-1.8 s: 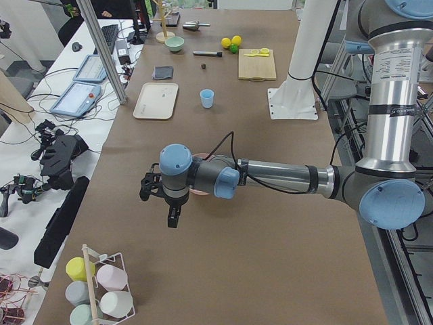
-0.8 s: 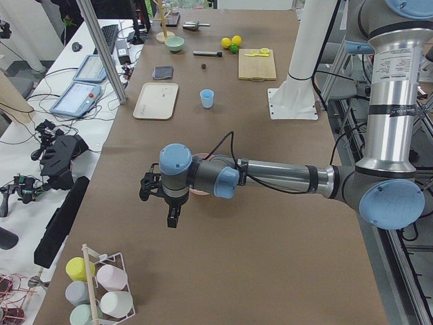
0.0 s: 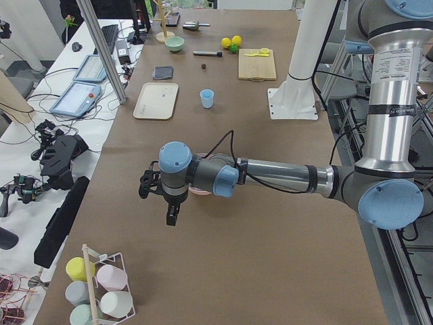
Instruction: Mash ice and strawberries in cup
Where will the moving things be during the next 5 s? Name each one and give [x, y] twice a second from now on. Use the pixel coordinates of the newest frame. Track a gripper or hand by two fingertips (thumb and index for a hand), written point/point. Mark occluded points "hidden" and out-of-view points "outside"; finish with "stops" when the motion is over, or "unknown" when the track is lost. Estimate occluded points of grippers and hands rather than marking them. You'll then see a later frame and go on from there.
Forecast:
person's hand: [72, 18]/[70, 21] [72, 20]/[70, 22] [72, 21]/[70, 24] [72, 21]/[71, 25] [73, 22]/[72, 26] [73, 25]/[71, 30] [74, 28]/[71, 34] stops
robot's left gripper: [173, 222]/[179, 199] [172, 220]/[178, 197] [173, 219]/[179, 196] [172, 202]/[179, 179] [168, 202]/[176, 179] [159, 211]/[171, 190] [151, 211]/[163, 191] [153, 192]/[165, 174] [167, 173]/[178, 157] [183, 171]/[192, 157] [191, 173]/[198, 162]

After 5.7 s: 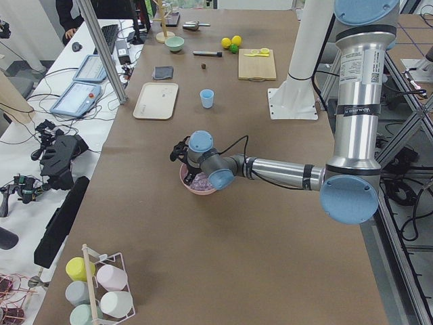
clear ice cube: [191, 183] [191, 183] [191, 183] [191, 183] [192, 182] [192, 182] [191, 160] [189, 138] [193, 116] [209, 94] [211, 92]
robot's left gripper: [190, 183]/[197, 172] [190, 182]/[197, 172] [191, 182]/[199, 171] [193, 182]/[200, 171] [195, 181]/[201, 173] [197, 179]/[200, 176] [197, 173]/[199, 169] [188, 148]/[190, 144] [194, 107]/[194, 103] [207, 90]/[208, 87] [210, 89]/[210, 85]

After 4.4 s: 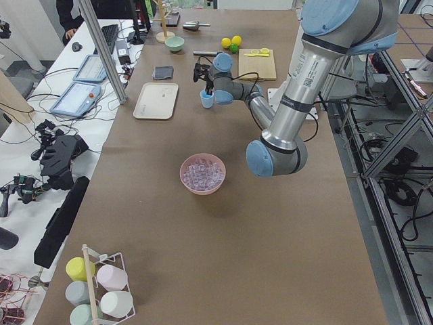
robot's left gripper: [206, 91]/[207, 87] [210, 89]/[210, 86] [209, 91]/[209, 87] [207, 95]/[209, 81] [202, 99]/[206, 87] [207, 126]/[212, 115] [204, 153]/[211, 141] [193, 167]/[201, 155] [188, 170]/[197, 158] [186, 173]/[194, 161] [185, 173]/[194, 162]

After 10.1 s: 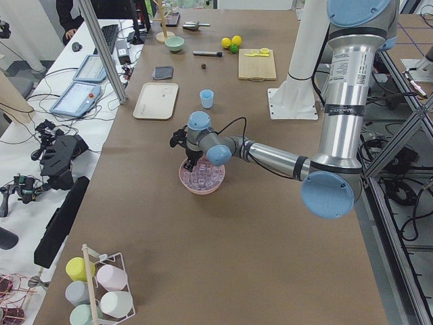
clear ice cube: [187, 171] [185, 158] [184, 131] [186, 110] [195, 104] [205, 97] [210, 94] hidden hidden hidden hidden
robot's left gripper: [190, 171]/[194, 166] [187, 168]/[191, 162] [179, 145]/[182, 139] [189, 104]/[191, 99] [212, 94]/[214, 89] [211, 92]/[212, 87] [208, 94]/[209, 89] [206, 94]/[208, 86] [199, 96]/[203, 83] [193, 116]/[199, 105] [192, 150]/[201, 138]

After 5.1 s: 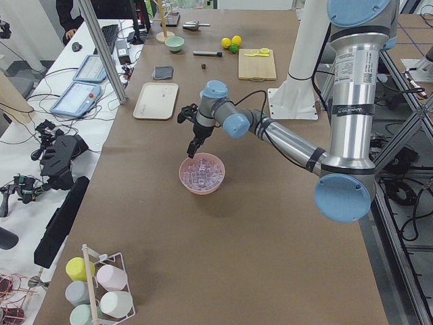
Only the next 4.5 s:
robot's left gripper: [191, 158]/[200, 145] [189, 181]/[195, 167] [193, 182]/[198, 167] [198, 180]/[203, 166] [201, 181]/[205, 169] [202, 184]/[205, 171] [201, 185]/[204, 173] [200, 186]/[204, 174] [199, 187]/[203, 176] [199, 185]/[202, 178]

